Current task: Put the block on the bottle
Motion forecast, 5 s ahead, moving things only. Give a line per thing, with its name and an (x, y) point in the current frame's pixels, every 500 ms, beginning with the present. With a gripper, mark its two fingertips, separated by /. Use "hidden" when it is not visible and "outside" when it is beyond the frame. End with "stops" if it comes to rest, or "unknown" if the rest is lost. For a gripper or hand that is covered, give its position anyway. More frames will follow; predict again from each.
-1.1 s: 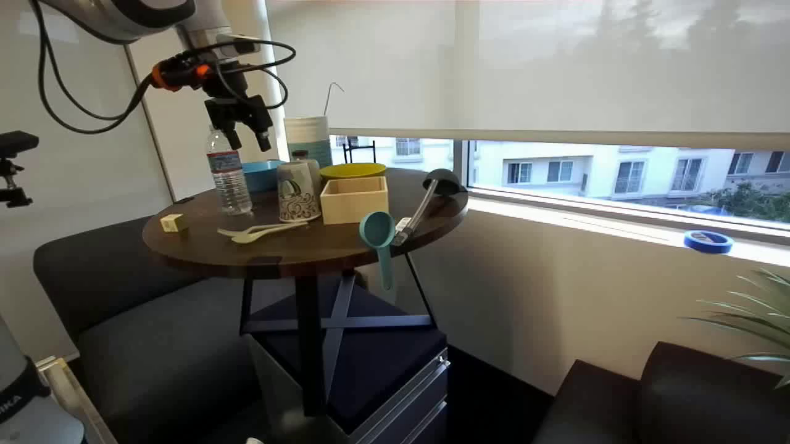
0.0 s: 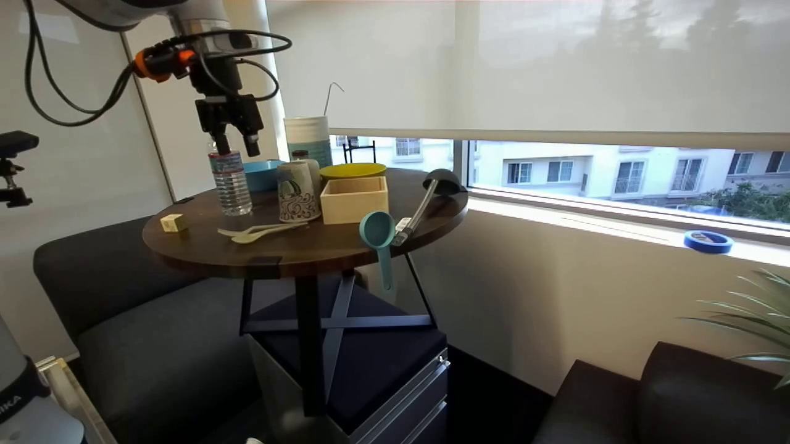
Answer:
small wooden block: (174, 223) (174, 223) (174, 223) (174, 223) (174, 223) (176, 223) (176, 202) (178, 168) (186, 139) (194, 112) (203, 113)
gripper: (253, 155)/(227, 154) (219, 173)/(183, 170) (204, 202)/(164, 198) (199, 216)/(161, 210) (191, 220)/(160, 215) (188, 219)/(173, 217) (188, 207)/(174, 205) (186, 147)/(171, 148) (198, 104)/(183, 106) (203, 107)/(188, 109) (212, 105)/(198, 107)

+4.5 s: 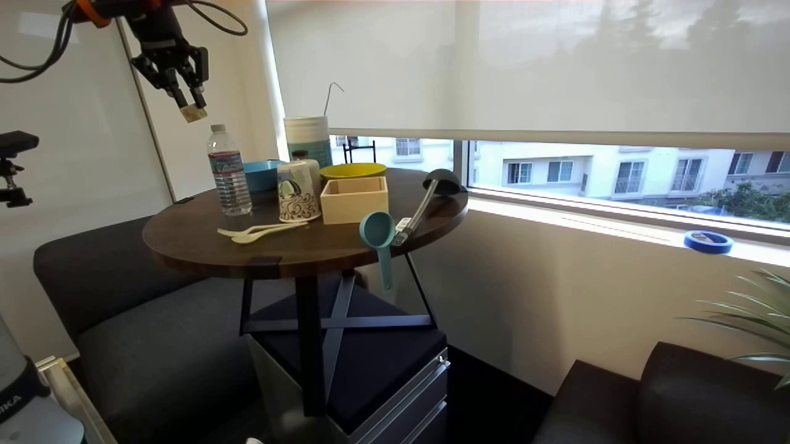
small wooden block: (194, 112) (202, 113) (210, 113) stops
gripper: (202, 106)/(188, 109) (211, 105)/(197, 107) (220, 107)/(206, 109) (220, 109)/(206, 111) (219, 109)/(204, 111) (221, 110)/(206, 112) (222, 111)/(208, 112) (225, 111)/(206, 113) (235, 103)/(197, 107) (229, 82)/(190, 88) (205, 62)/(164, 69)

